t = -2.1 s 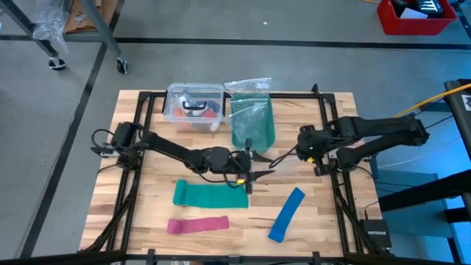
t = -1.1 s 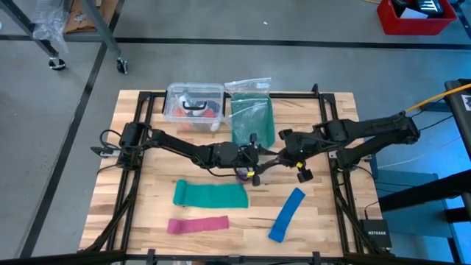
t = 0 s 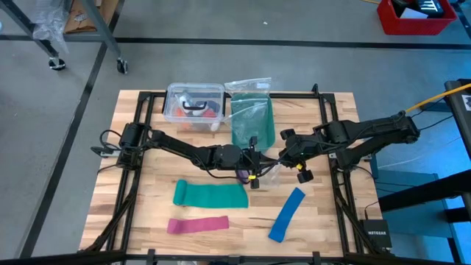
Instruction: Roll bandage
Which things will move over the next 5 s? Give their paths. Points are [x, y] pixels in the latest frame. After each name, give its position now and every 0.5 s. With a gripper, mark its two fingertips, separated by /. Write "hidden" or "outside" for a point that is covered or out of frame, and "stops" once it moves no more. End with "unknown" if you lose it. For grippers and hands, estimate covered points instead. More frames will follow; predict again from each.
clear zip bag: [266, 172] [265, 172] [264, 172] [264, 172] [265, 172] [267, 171] [270, 169] [277, 164] [282, 162] stops
robot's right gripper: [282, 163]/[282, 163] [283, 164]/[283, 164] [281, 165]/[280, 165] [281, 165]/[281, 165] [283, 164]/[283, 164] [285, 163]/[285, 163] [290, 161]/[290, 161] [301, 159]/[301, 159] [309, 156]/[309, 155] stops

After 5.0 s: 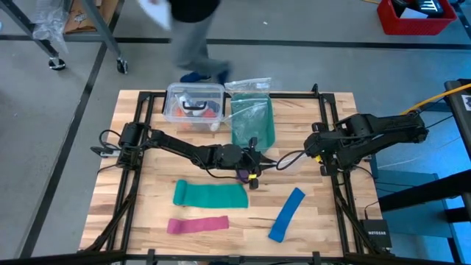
clear zip bag: [284, 163] [283, 163] [277, 163] [276, 163] [278, 163] [280, 163] [282, 163] [286, 165] [281, 162] [262, 149] [248, 146]
robot's left gripper: [276, 165]/[276, 167] [278, 161]/[279, 169] [279, 154]/[279, 161] [278, 154]/[278, 161] [276, 156]/[277, 162] [277, 154]/[278, 160] [274, 157]/[275, 163] [269, 162]/[269, 168] [269, 164]/[269, 164] [250, 148]/[250, 148] [226, 146]/[226, 146]
robot's right gripper: [312, 155]/[312, 155] [303, 155]/[303, 155] [299, 157]/[299, 157] [295, 158]/[295, 158] [296, 159]/[296, 159] [296, 159]/[296, 159] [295, 159]/[295, 159] [292, 161]/[292, 161] [290, 169]/[289, 166] [281, 169]/[279, 165] [273, 174]/[271, 170]

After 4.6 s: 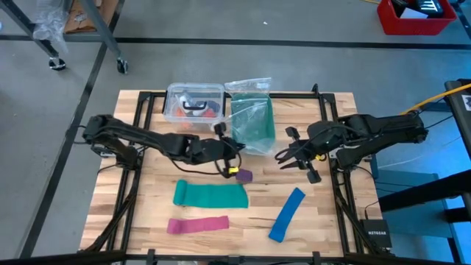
clear zip bag: [258, 146] [246, 146] [237, 146] [237, 146] [238, 145] [239, 144] [240, 144] [240, 144] [240, 144] [241, 142] [242, 139]
robot's left gripper: [245, 146]/[245, 146] [223, 147]/[223, 147] [219, 150]/[219, 150] [218, 149]/[218, 149] [218, 149]/[218, 149] [219, 149]/[219, 149] stops
robot's right gripper: [281, 169]/[279, 165] [270, 175]/[268, 171] [261, 172]/[259, 168] [270, 173]/[268, 169] [270, 173]/[269, 170] [267, 176]/[267, 173] [260, 174]/[260, 171] [261, 179]/[261, 175] [257, 183]/[257, 174] stops

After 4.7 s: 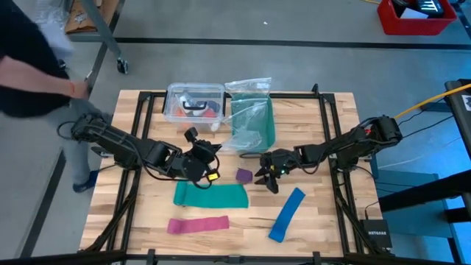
purple rolled bandage: [244, 176] [244, 176] [244, 176] [244, 176] [243, 175] [239, 177] [232, 181] [229, 181] [228, 167] [226, 149] [230, 152]
clear zip bag: [242, 141] [241, 138] [240, 135] [240, 132] [241, 132] [241, 132] [241, 132] [235, 129] [230, 131] [227, 134] [215, 131]
robot's left gripper: [221, 146]/[221, 146] [221, 145]/[221, 145] [221, 139]/[221, 139] [221, 136]/[221, 136] [222, 136]/[222, 136] [222, 137]/[222, 137] [221, 137]/[221, 137] [216, 136]/[216, 136] [211, 135]/[211, 135] [217, 149]/[217, 149] [218, 149]/[218, 149]
robot's right gripper: [256, 183]/[256, 176] [255, 185]/[255, 178] [256, 181]/[257, 174] [252, 182]/[254, 176] [248, 182]/[250, 176] [238, 183]/[239, 179] [234, 184]/[234, 183] [231, 186]/[230, 185] [238, 177]/[237, 177] [226, 154]/[226, 153] [229, 156]/[229, 155]

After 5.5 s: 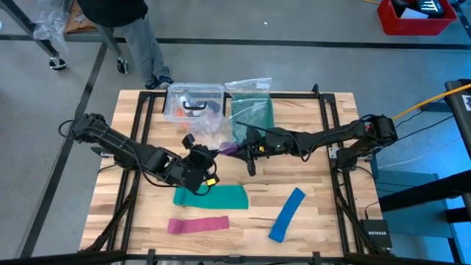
purple rolled bandage: [229, 148] [226, 141] [224, 139] [222, 141] [224, 143] [230, 147] [240, 160] [248, 188] [251, 183] [256, 184] [256, 181]
clear zip bag: [210, 130] [214, 131] [217, 132] [217, 136] [219, 139] [228, 143] [240, 158] [246, 187] [249, 181] stops
robot's left gripper: [220, 152]/[220, 152] [225, 153]/[225, 153] [229, 149]/[229, 149] [230, 150]/[230, 150] [232, 152]/[232, 152] [231, 157]/[231, 157] [234, 164]/[234, 164] [239, 185]/[239, 185] [243, 176]/[243, 176] stops
robot's right gripper: [228, 152]/[228, 152] [225, 142]/[225, 141] [224, 146]/[224, 144] [222, 151]/[220, 142] [228, 154]/[225, 146] [234, 153]/[233, 148] [265, 156]/[260, 150] [272, 153]/[270, 147] [266, 171]/[263, 165] [269, 180]/[265, 175] [270, 183]/[266, 177]

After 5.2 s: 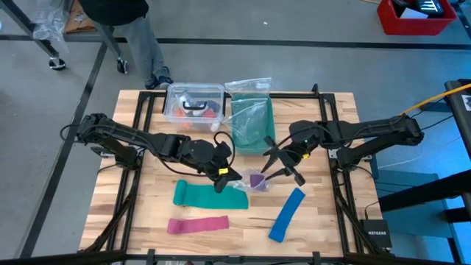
purple rolled bandage: [258, 182] [255, 181] [255, 180] [253, 173] [266, 162] [275, 158] [275, 161] [275, 163] [275, 166] stops
clear zip bag: [252, 181] [250, 179] [249, 178] [253, 171] [263, 160] [268, 157] [269, 159] [269, 161] [269, 163] stops
robot's left gripper: [241, 177]/[241, 177] [241, 177]/[241, 177] [241, 177]/[241, 177] [249, 169]/[248, 175] [252, 165]/[249, 174] [251, 162]/[250, 172] [246, 166]/[245, 175] stops
robot's right gripper: [266, 179]/[261, 174] [261, 173]/[258, 167] [260, 171]/[259, 170] [264, 167]/[264, 167] [276, 151]/[276, 151] [277, 149]/[277, 149] [280, 154]/[280, 154] [286, 152]/[286, 152] [287, 155]/[287, 155] stops

